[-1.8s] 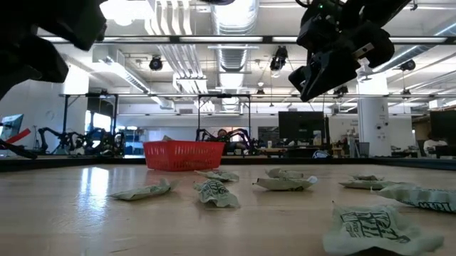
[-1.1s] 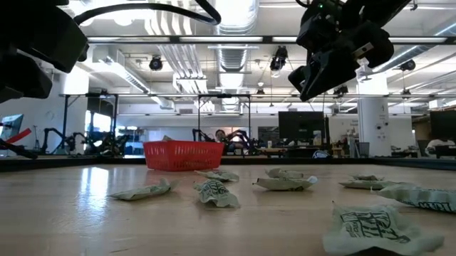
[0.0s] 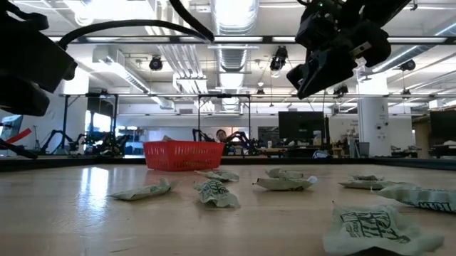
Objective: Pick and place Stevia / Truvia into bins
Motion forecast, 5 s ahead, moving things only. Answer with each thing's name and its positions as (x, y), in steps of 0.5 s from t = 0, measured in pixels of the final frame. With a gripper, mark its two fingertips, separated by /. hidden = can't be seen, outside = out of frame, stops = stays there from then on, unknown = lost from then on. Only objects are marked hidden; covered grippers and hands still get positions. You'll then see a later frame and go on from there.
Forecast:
green sweetener packet: hidden (58, 164) (156, 129) (174, 115) (165, 130) hidden hidden hidden hidden hidden hidden
robot's left gripper: outside (89, 158)/(89, 158) (177, 122)/(177, 122) (183, 115)/(183, 115) (176, 127)/(176, 127) (178, 121)/(178, 125) (176, 90)/(174, 91) (174, 83)/(171, 84) (172, 87)/(169, 88) stops
robot's right gripper: (305, 94)/(300, 96) (303, 93)/(299, 95) (304, 93)/(300, 95) (304, 94)/(300, 96) (303, 93)/(299, 95) (304, 99)/(300, 101) (337, 131)/(333, 133) (357, 135)/(351, 137) (373, 143)/(359, 144) (375, 175)/(351, 172) (373, 186)/(351, 183)

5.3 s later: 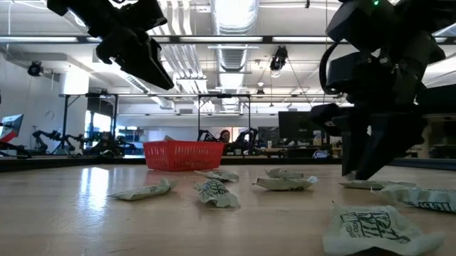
green sweetener packet: (356, 176) (304, 142) (231, 95) (217, 103) hidden hidden hidden hidden hidden hidden hidden
robot's left gripper: (172, 87)/(169, 88) (172, 87)/(169, 88) (142, 92)/(140, 92) (136, 88)/(133, 87) (134, 90)/(131, 90) (136, 90)/(132, 90) (142, 105)/(138, 105) (174, 122)/(169, 121) (181, 155)/(171, 153) (174, 155)/(159, 150) (170, 186)/(155, 184)
robot's right gripper: (359, 179)/(349, 177) (289, 133)/(289, 133) (231, 82)/(231, 82) (200, 105)/(200, 105) (189, 127)/(190, 127) (189, 121)/(190, 123) (217, 107)/(214, 109) (276, 116)/(272, 118) (306, 94)/(302, 96) stops

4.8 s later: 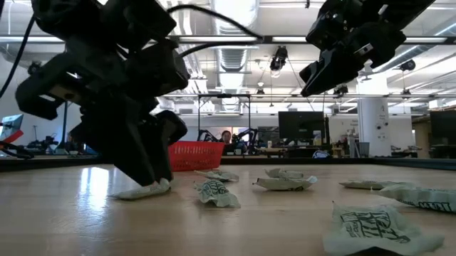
green sweetener packet: (143, 191) (147, 191) (150, 191) (152, 191) (152, 191) (154, 191) (154, 191) (155, 189) (188, 180) (207, 175) (207, 175)
robot's left gripper: (166, 182)/(150, 180) (173, 173)/(157, 169) (174, 175)/(157, 170) (181, 172)/(164, 167) (185, 168)/(168, 163) (184, 192)/(166, 189) (183, 192)/(165, 188) (171, 188)/(170, 188) (201, 145)/(201, 145) (188, 90)/(188, 90) (183, 154)/(178, 155)

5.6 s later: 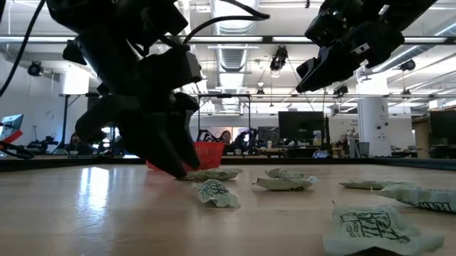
green sweetener packet: (207, 175) (211, 174) (204, 171) (195, 138) (179, 115) (170, 133) (169, 135) stops
robot's left gripper: (195, 166)/(184, 174) (187, 174)/(183, 177) (185, 174)/(185, 174) (191, 140)/(191, 140) (176, 119)/(176, 119) (168, 135)/(168, 135) (173, 134)/(172, 138) (167, 117)/(166, 119) (164, 91)/(160, 89) (164, 90)/(159, 89) (161, 94)/(156, 93)
robot's right gripper: (301, 88)/(298, 89) (301, 88)/(298, 89) (301, 88)/(298, 89) (301, 88)/(298, 89) (301, 87)/(298, 89) (301, 87)/(298, 89) (301, 87)/(298, 89) (310, 94)/(306, 95) (339, 71)/(332, 72) (296, 136)/(289, 136) (293, 177)/(277, 178)

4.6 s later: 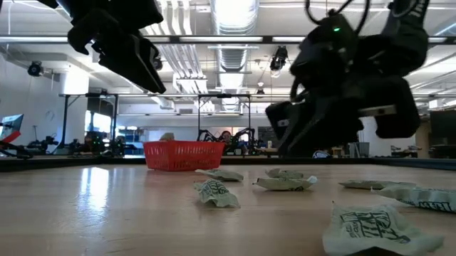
green sweetener packet: (284, 174) (283, 174) (281, 174) (245, 141) (209, 106) (212, 101) (201, 127) hidden hidden hidden hidden
robot's left gripper: (163, 91)/(157, 90) (161, 94)/(156, 92) (161, 94)/(155, 93) (161, 94)/(156, 93) (159, 96)/(154, 95) (159, 96)/(154, 95) (158, 98)/(153, 97) (159, 98)/(154, 97) (165, 106)/(160, 106) (204, 110)/(198, 110) (220, 145)/(215, 148)
robot's right gripper: (289, 151)/(282, 151) (293, 180)/(276, 180) (283, 181)/(277, 180) (236, 142)/(236, 142) (204, 104)/(204, 104) (203, 97)/(203, 97) (189, 127)/(189, 127) (189, 131)/(190, 132) (214, 126)/(213, 128) (273, 112)/(266, 115) (305, 100)/(299, 102)

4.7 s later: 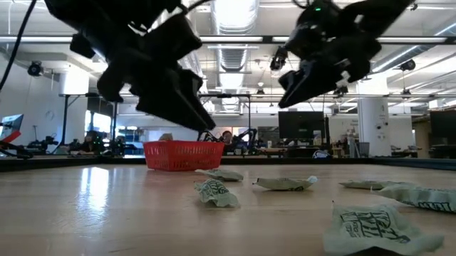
green sweetener packet: (222, 175) (222, 175) (223, 176) (224, 158) (225, 139) (209, 102) (202, 113) (194, 127) (185, 142) stops
robot's left gripper: (211, 126)/(204, 127) (218, 159)/(214, 163) (214, 173)/(208, 176) (210, 175)/(209, 176) (220, 141)/(220, 142) (202, 106)/(202, 107) (189, 115)/(189, 115) (190, 123)/(190, 124) (188, 121)/(190, 126) (184, 111)/(185, 115) (180, 111)/(180, 115)
robot's right gripper: (287, 104)/(281, 106) (311, 98)/(305, 99) (311, 94)/(306, 96) (312, 95)/(307, 97) (312, 96)/(308, 97) (311, 96)/(307, 97) (311, 96)/(307, 97) (311, 96)/(307, 97) (328, 100)/(322, 103) (396, 97)/(381, 101) (450, 140)/(441, 143)

